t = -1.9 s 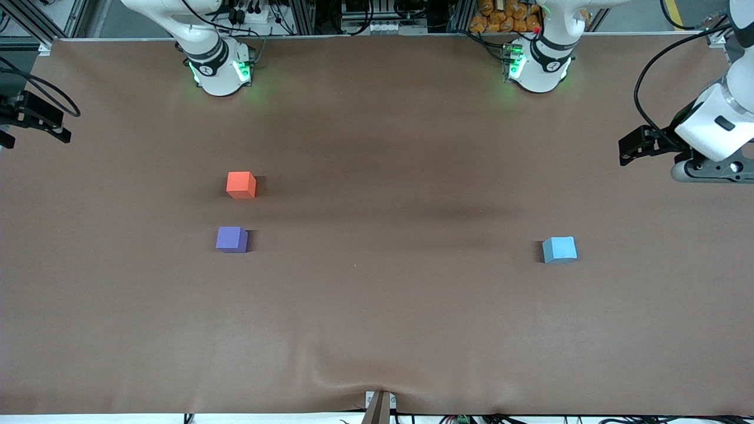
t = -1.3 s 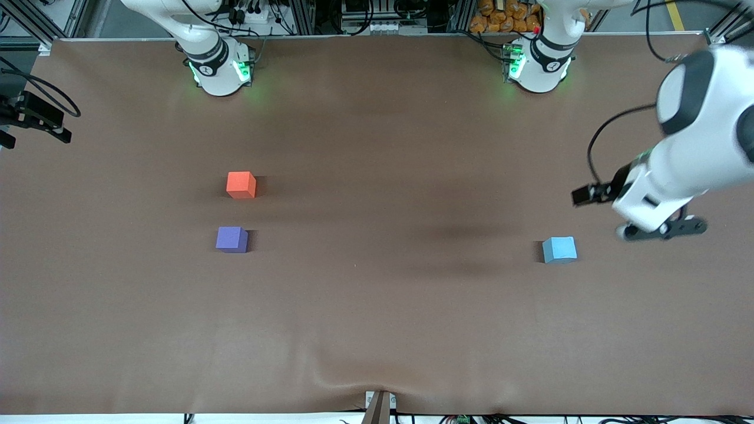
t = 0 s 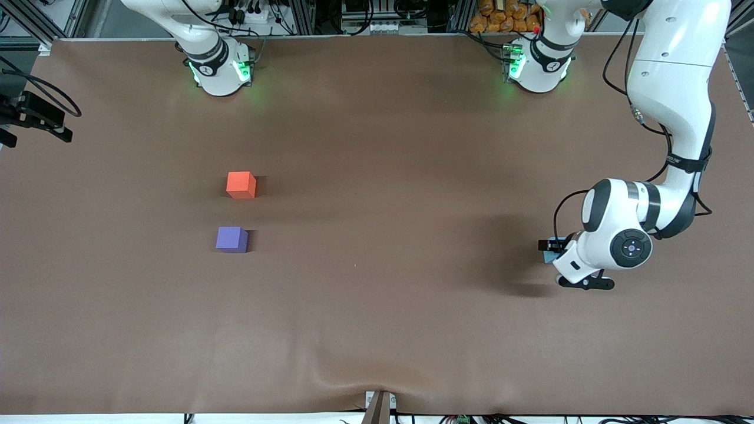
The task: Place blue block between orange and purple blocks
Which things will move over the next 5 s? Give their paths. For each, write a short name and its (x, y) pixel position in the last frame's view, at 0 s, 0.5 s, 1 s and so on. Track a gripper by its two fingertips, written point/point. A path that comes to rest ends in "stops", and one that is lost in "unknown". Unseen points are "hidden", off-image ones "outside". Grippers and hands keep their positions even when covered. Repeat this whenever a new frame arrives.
light blue block: (560, 250) hidden hidden hidden (385, 195) (375, 194) stops
robot's left gripper: (546, 246)/(578, 247) (546, 248)/(568, 249) (525, 247)/(546, 248) (434, 204)/(455, 204) (373, 182)/(392, 181) (352, 185)/(382, 183) (399, 194)/(438, 187) (503, 226)/(544, 217) (536, 210)/(580, 205) (607, 186)/(653, 186) (631, 157)/(680, 157)
robot's right gripper: (18, 143)/(70, 138) (18, 143)/(70, 138) (18, 143)/(70, 138) (19, 142)/(70, 137) (19, 142)/(70, 137) (22, 144)/(73, 139) (72, 180)/(117, 172) (176, 201)/(216, 192) (300, 211)/(336, 209) (349, 204)/(381, 203) (359, 194)/(391, 190)

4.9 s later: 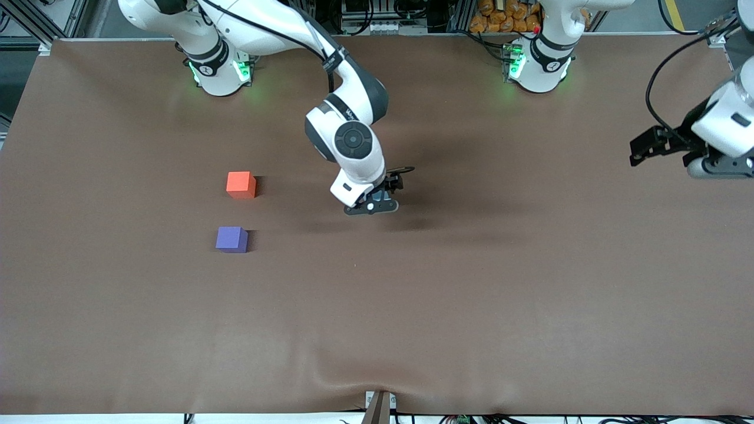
light blue block: (375, 194) hidden hidden hidden (299, 214) (256, 198) (234, 198) (230, 203) (232, 207) stops
robot's left gripper: (633, 163)/(682, 162) (625, 149)/(676, 148) (631, 143)/(682, 142) (635, 142)/(687, 141) stops
robot's right gripper: (359, 194)/(391, 191) (357, 198)/(387, 191) (362, 196)/(391, 188) (366, 199)/(385, 194) (310, 209)/(332, 207) (239, 193)/(262, 194) (220, 194)/(240, 196) (219, 200)/(239, 202) (222, 206)/(241, 207) stops

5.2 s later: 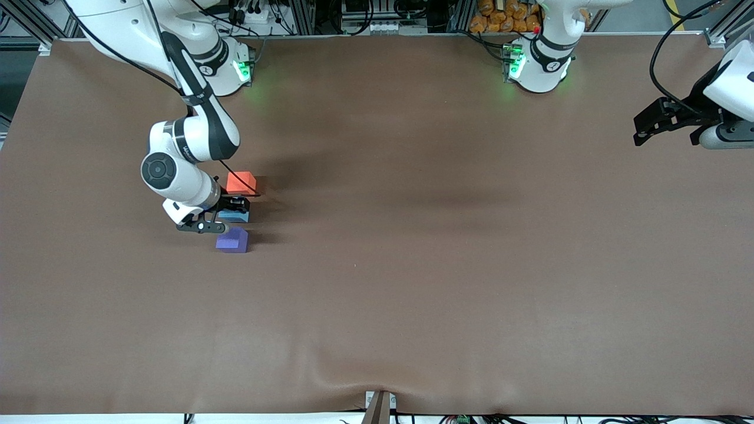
robot's right gripper: (224, 209)/(243, 210) (225, 210)/(244, 211) (219, 208)/(248, 210) (209, 206)/(240, 208) (160, 203)/(196, 207) (101, 200)/(140, 204) (68, 188)/(110, 192) (8, 140)/(58, 146) stops

